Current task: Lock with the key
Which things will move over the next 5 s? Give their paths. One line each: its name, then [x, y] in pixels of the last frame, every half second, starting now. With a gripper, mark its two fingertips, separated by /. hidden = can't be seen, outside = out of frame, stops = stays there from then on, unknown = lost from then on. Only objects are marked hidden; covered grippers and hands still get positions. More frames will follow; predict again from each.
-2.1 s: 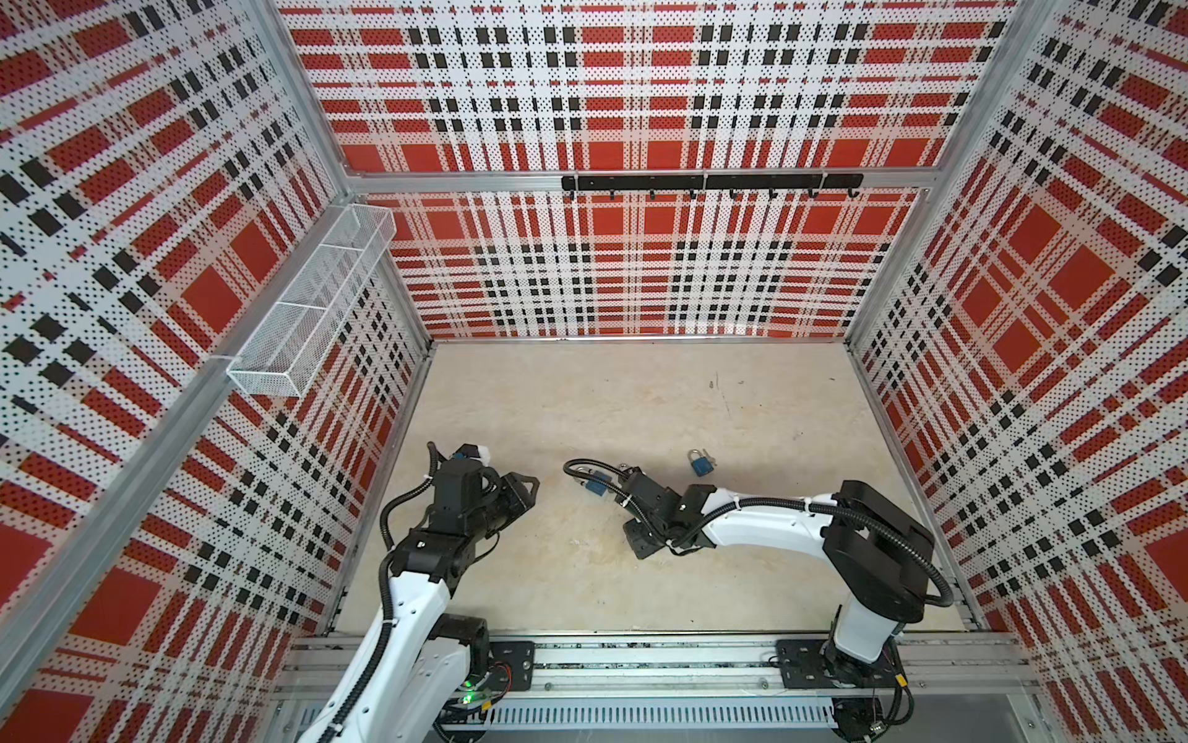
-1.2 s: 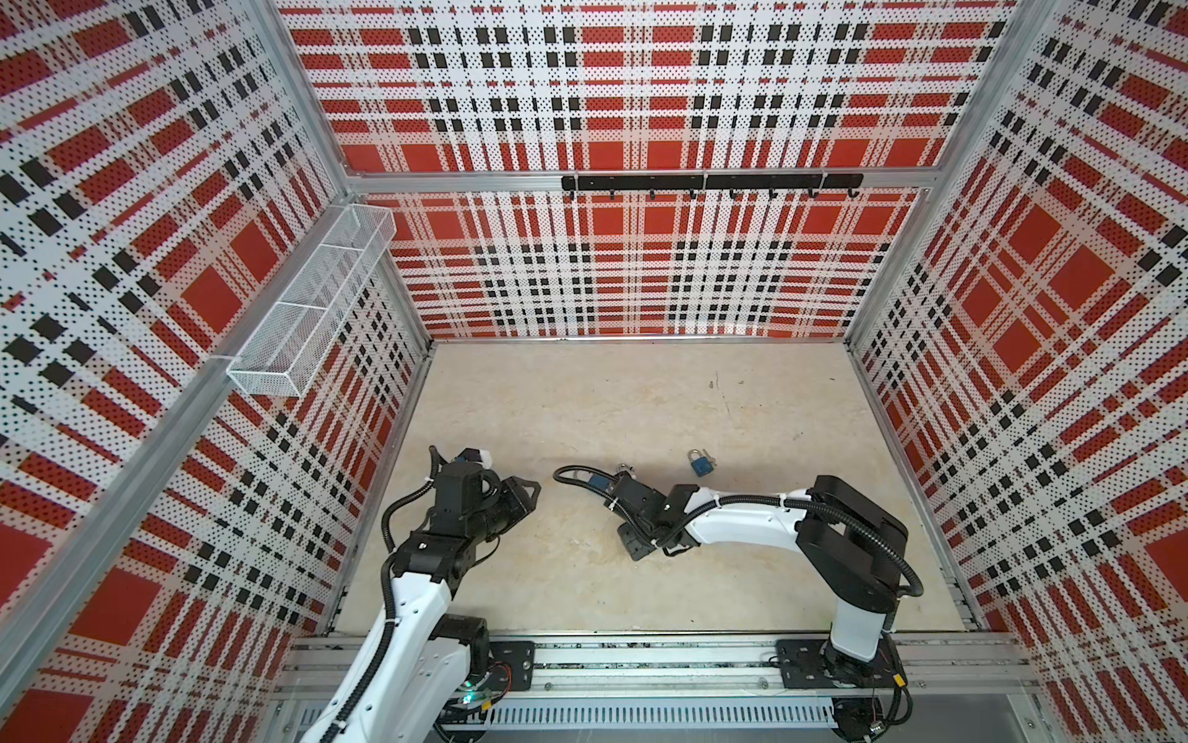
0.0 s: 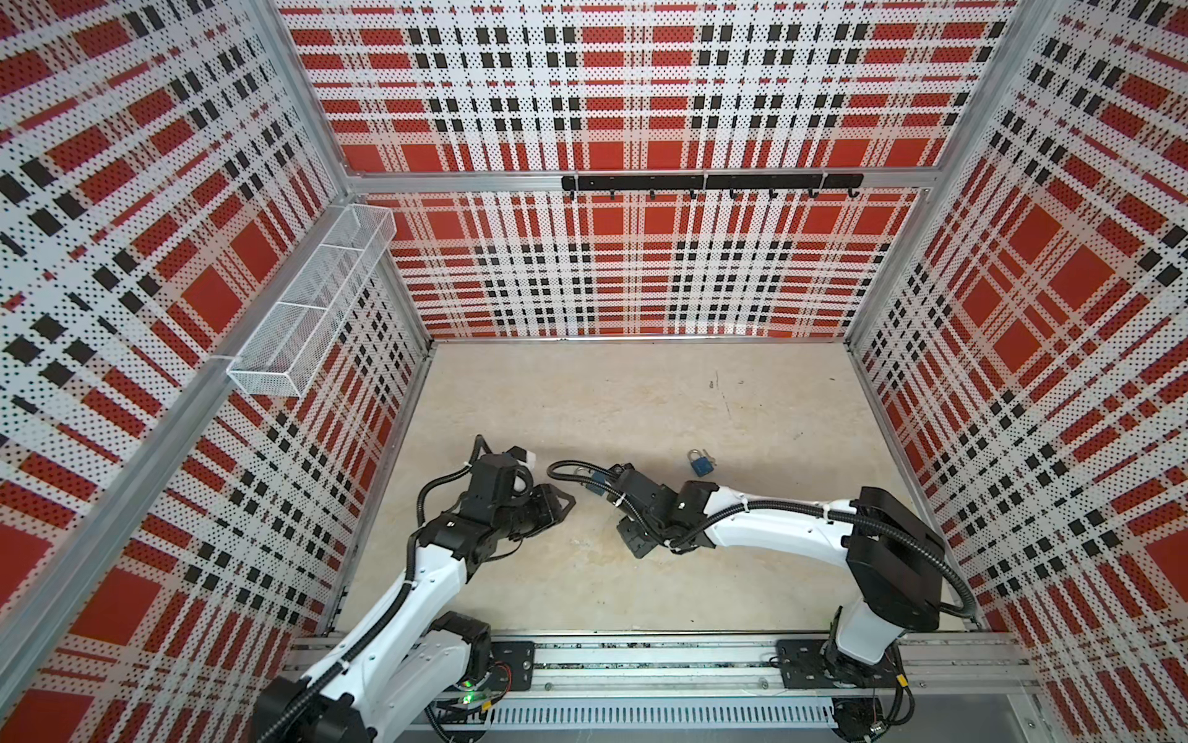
black padlock: hidden hidden hidden hidden hidden [622, 474] [625, 461] [629, 453] stops
robot's left gripper: [563, 508]/[575, 502] [598, 503]/[611, 498] [619, 496]/[631, 492] [628, 497]/[635, 495] [636, 489]/[637, 489] [624, 462]/[625, 462] [619, 436]/[620, 436] [623, 432]/[624, 431] [627, 425]/[628, 424] [628, 425]/[629, 424] [596, 410]/[606, 399]
robot's right gripper: [629, 531]/[640, 522] [624, 525]/[635, 516] [623, 523]/[634, 514] [624, 521]/[635, 512] [623, 518]/[635, 510] [640, 491]/[658, 481] [656, 457]/[668, 449] [636, 463]/[647, 452] [631, 457]/[638, 450] [632, 456]/[635, 452] [639, 465]/[642, 462]

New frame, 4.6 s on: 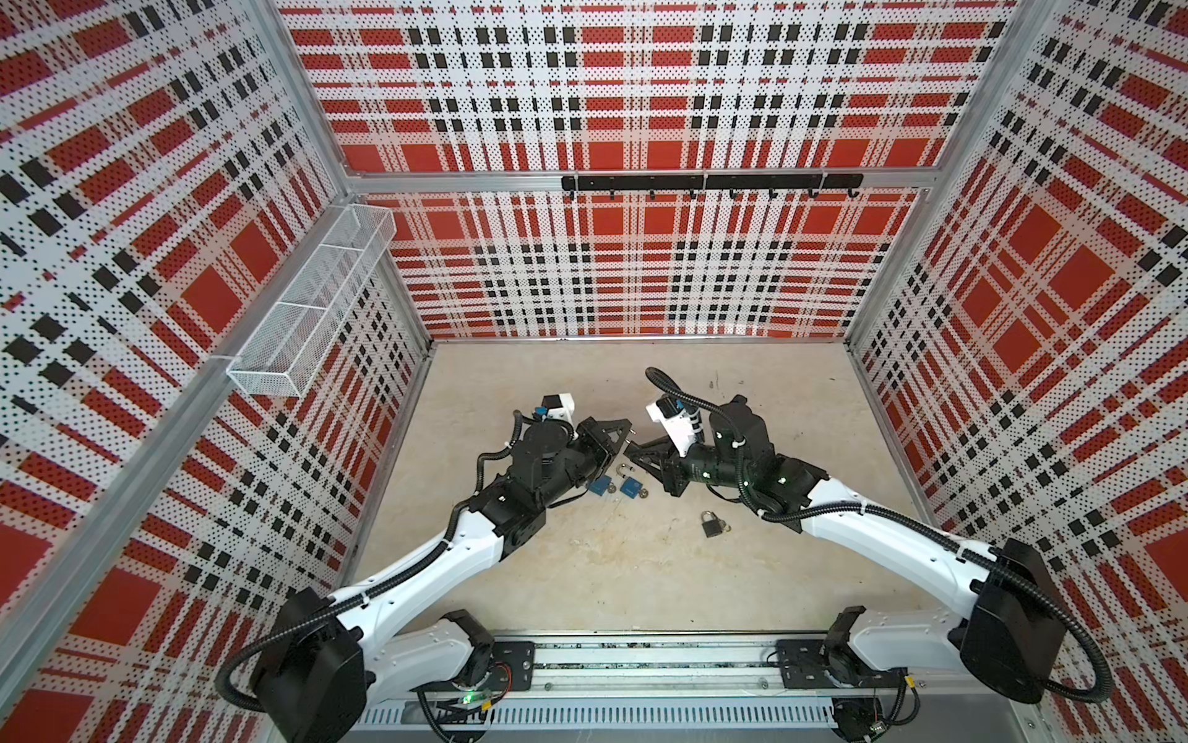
robot's left gripper: [628, 425]/[629, 423] [596, 408]/[606, 401] [621, 424]/[629, 424] [628, 436]/[634, 437] [621, 428]/[626, 429] [636, 427]/[642, 427] [634, 430]/[638, 431] [631, 433]/[635, 434] [624, 438]/[629, 438] stops
robot's right gripper: [632, 456]/[635, 452] [640, 467]/[642, 464] [643, 478]/[644, 475] [646, 467]/[647, 465] stops

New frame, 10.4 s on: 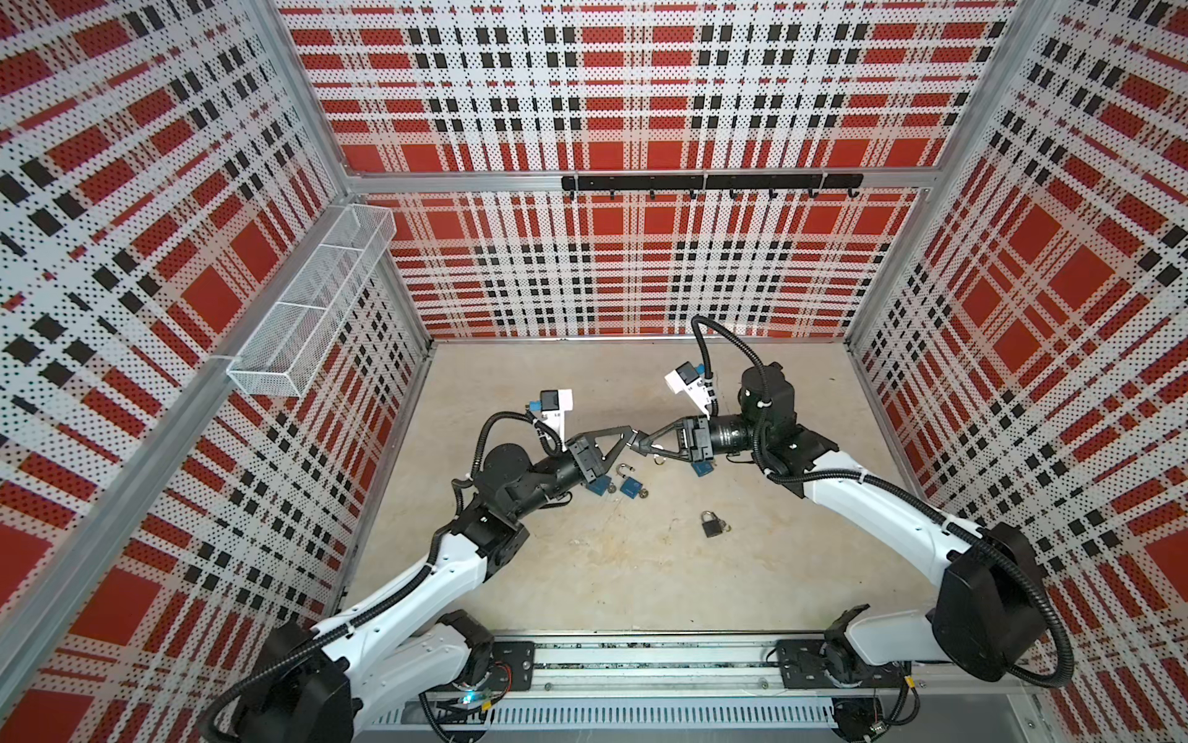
small silver key: [657, 459] [650, 463] [645, 464] [642, 463] [645, 456] [644, 457] [644, 456] [643, 454] [641, 452] [636, 443] [634, 441]
robot's left gripper: [632, 433]/[633, 433] [635, 441]/[637, 441] [626, 440]/[628, 440] [621, 442]/[622, 442] [611, 441]/[614, 440] [613, 439]/[616, 438] [616, 434]/[617, 434] [617, 433]/[618, 433] [611, 428]/[611, 428] stops

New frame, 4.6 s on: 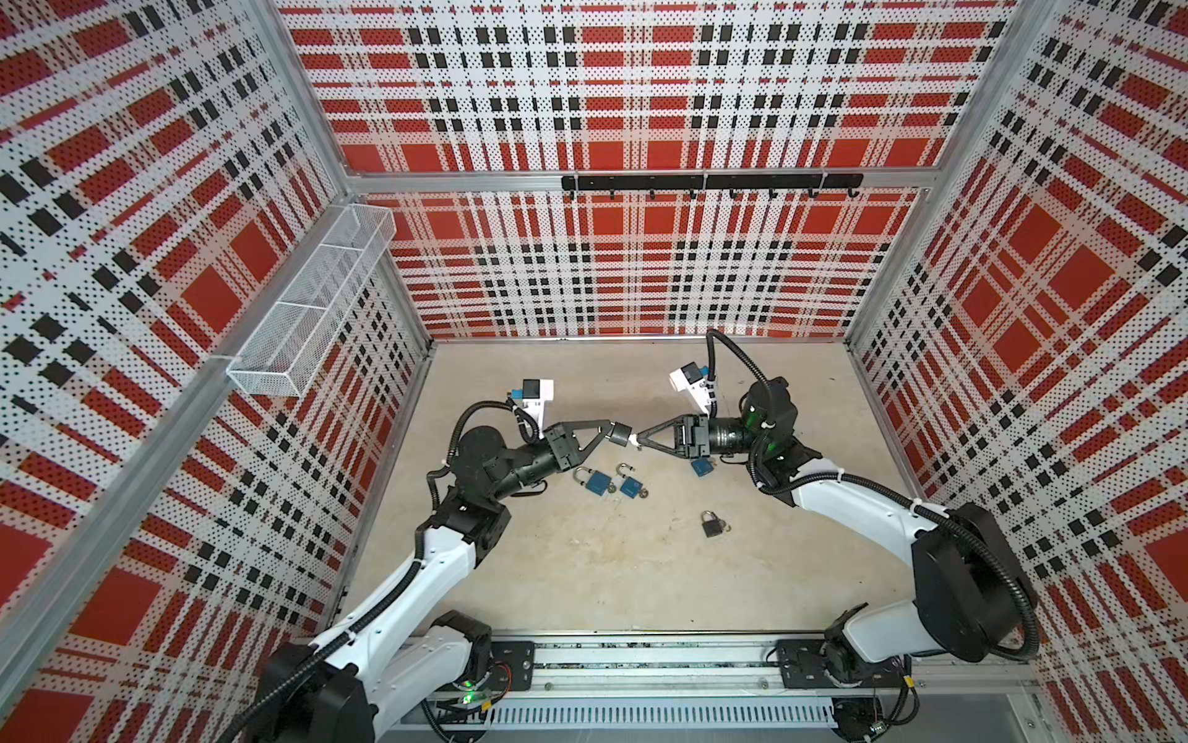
black padlock: [618, 435] [618, 433] [601, 424] [615, 455] [637, 503] [666, 534] [676, 540] stops
small silver key: [635, 442] [634, 441] [631, 438] [660, 454] [696, 493] [709, 518] hidden hidden [694, 537] hidden hidden
robot's left gripper: [609, 425]/[610, 425] [609, 423]/[610, 423] [591, 414]/[591, 414] [591, 429]/[591, 428] [634, 496]/[635, 496] [665, 530]/[666, 530] [677, 539]/[678, 539] [672, 534]/[681, 536] [657, 520]/[668, 521] [623, 493]/[635, 492] [609, 495]/[621, 493]
robot's right gripper: [638, 439]/[638, 439] [636, 440]/[636, 440] [639, 441]/[639, 441] [660, 448]/[660, 448] [704, 490]/[704, 490] [719, 522]/[719, 522] [716, 528]/[716, 528] [708, 533]/[708, 533] [698, 540]/[698, 540] [687, 535]/[687, 535] [685, 537]/[692, 538]

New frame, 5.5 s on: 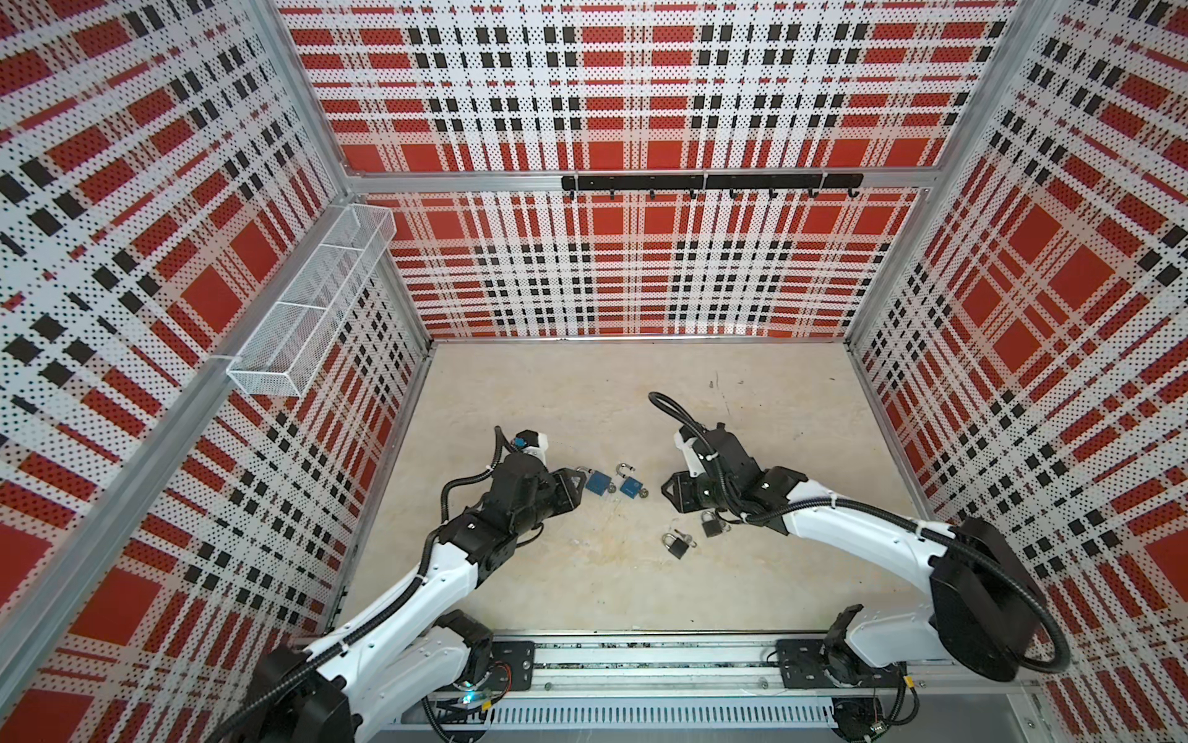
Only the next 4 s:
robot's left gripper: [570, 480]/[583, 476] [540, 482]/[552, 475] [533, 482]/[546, 475] [533, 485]/[545, 478] [533, 487]/[545, 479] [532, 487]/[544, 479] [534, 489]/[545, 482] [562, 486]/[574, 479] [598, 470]/[608, 463]
robot's right gripper: [663, 490]/[674, 488] [624, 479]/[642, 467] [625, 491]/[640, 479] stops

